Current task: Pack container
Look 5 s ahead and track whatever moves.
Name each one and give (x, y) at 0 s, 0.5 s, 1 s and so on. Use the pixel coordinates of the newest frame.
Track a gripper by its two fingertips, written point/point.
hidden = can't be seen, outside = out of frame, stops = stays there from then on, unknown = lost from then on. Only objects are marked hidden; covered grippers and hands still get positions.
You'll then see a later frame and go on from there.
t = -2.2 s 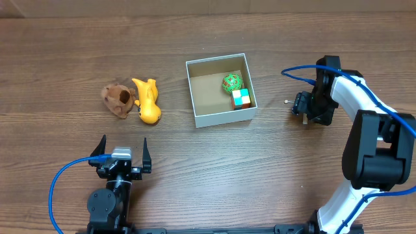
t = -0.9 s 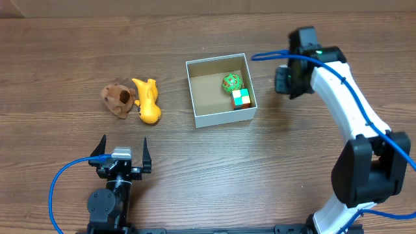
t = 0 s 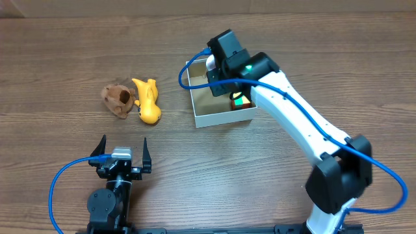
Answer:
white rattle drum with wooden handle: (214, 69) (212, 83) (211, 94) stops
robot's right gripper: (219, 82)/(222, 80) (208, 95)/(228, 87) (258, 62)/(289, 60) (311, 59)/(347, 68) stops

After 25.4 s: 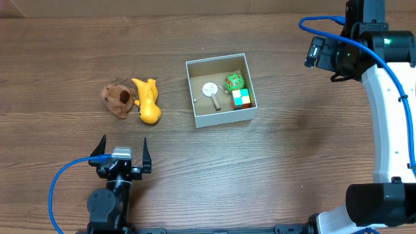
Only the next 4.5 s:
yellow toy animal: (148, 101) (148, 101) (148, 101) (148, 101) (149, 102) (151, 100) (165, 87) (189, 88) (207, 90) (207, 93)
robot's left gripper: (108, 136)/(144, 139) (113, 136)/(149, 141) (106, 103)/(144, 109) (130, 77)/(154, 79) (140, 103)/(163, 99) (153, 107)/(153, 106) (194, 61)/(195, 61) (222, 79)/(224, 79) (204, 91)/(208, 91) (184, 92)/(205, 93)

